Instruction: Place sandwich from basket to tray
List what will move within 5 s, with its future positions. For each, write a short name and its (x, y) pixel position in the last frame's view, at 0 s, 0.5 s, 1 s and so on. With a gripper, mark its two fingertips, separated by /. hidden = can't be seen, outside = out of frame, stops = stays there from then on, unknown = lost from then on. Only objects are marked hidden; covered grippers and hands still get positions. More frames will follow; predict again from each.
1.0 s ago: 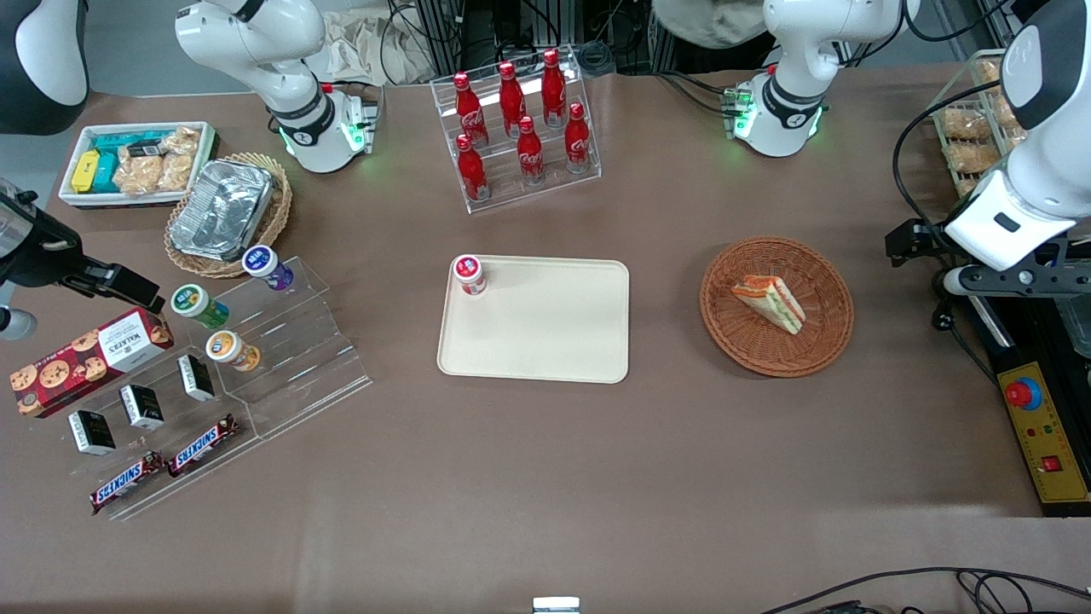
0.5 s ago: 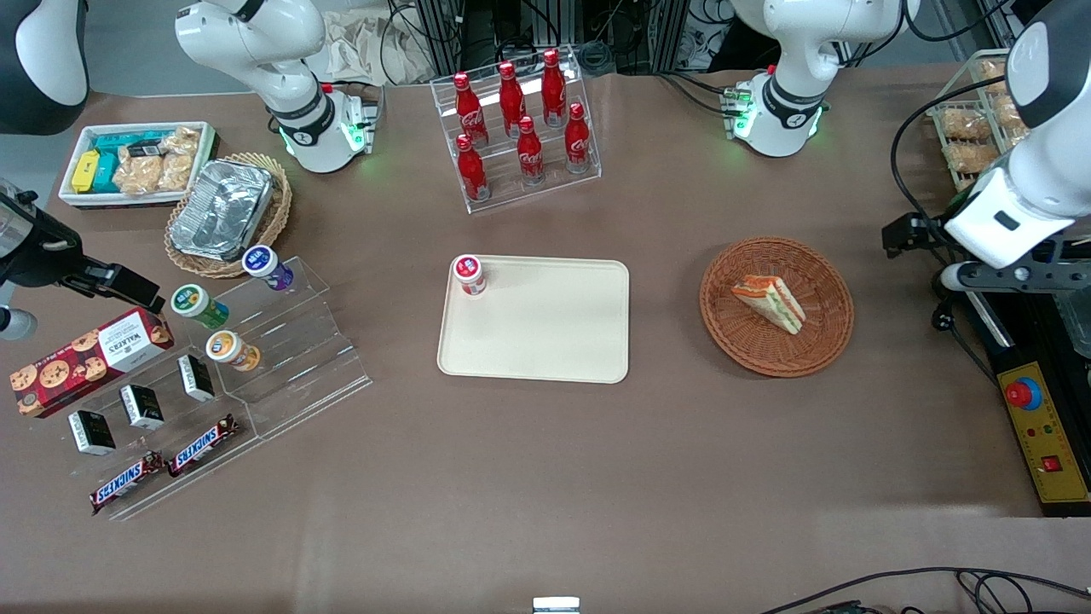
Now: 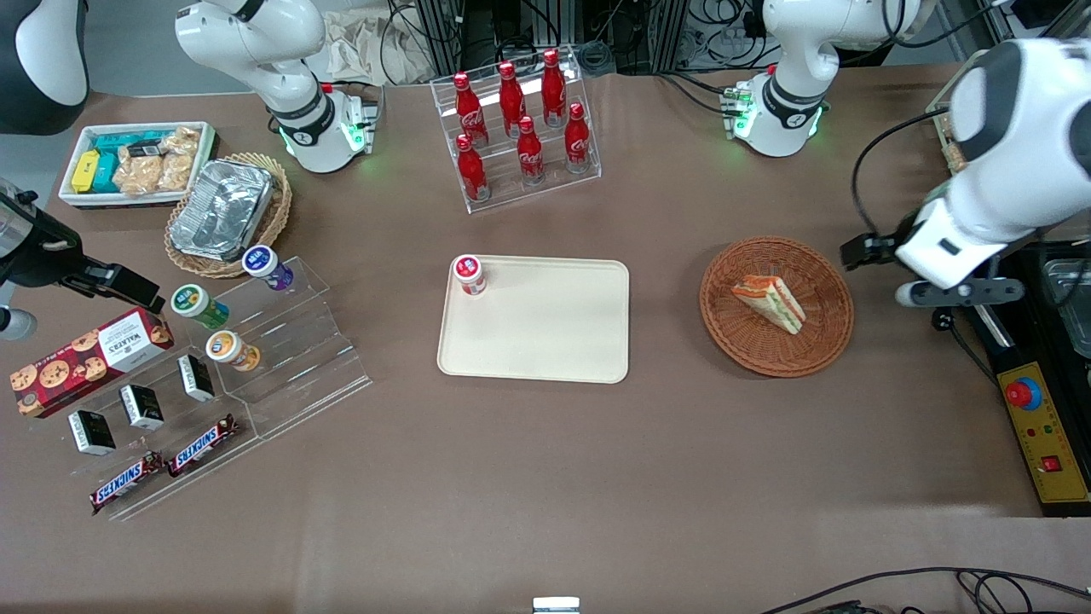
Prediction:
wrapped triangular sandwich: (772, 302) (772, 302) (772, 302) (772, 302) (772, 302) (777, 303) (821, 299) (802, 288) (727, 295) (646, 317) (608, 328)
gripper: (848, 266)/(909, 263) (803, 300)/(852, 288) (781, 310)/(816, 281) (761, 317)/(791, 285) (760, 311)/(781, 288) (774, 306)/(781, 299) (819, 293)/(827, 288) (808, 276)/(817, 273) (721, 266)/(731, 266) (626, 296)/(635, 298) (600, 308)/(608, 310)

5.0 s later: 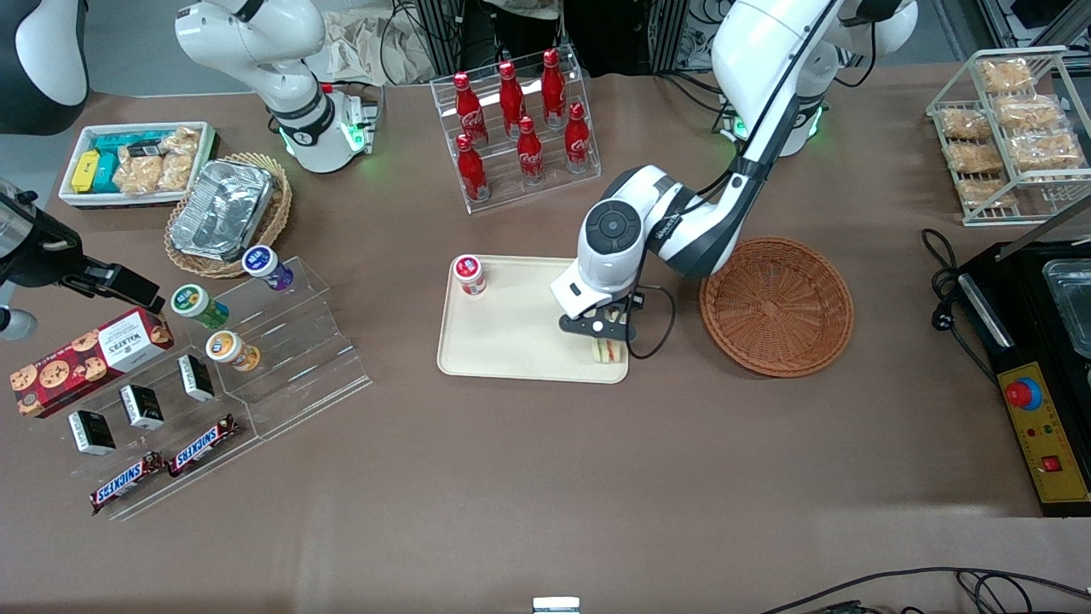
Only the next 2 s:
gripper: (600, 310)/(608, 311) (595, 317)/(614, 319) (619, 312)/(669, 315) (724, 298)/(782, 301) (840, 294)/(905, 306)

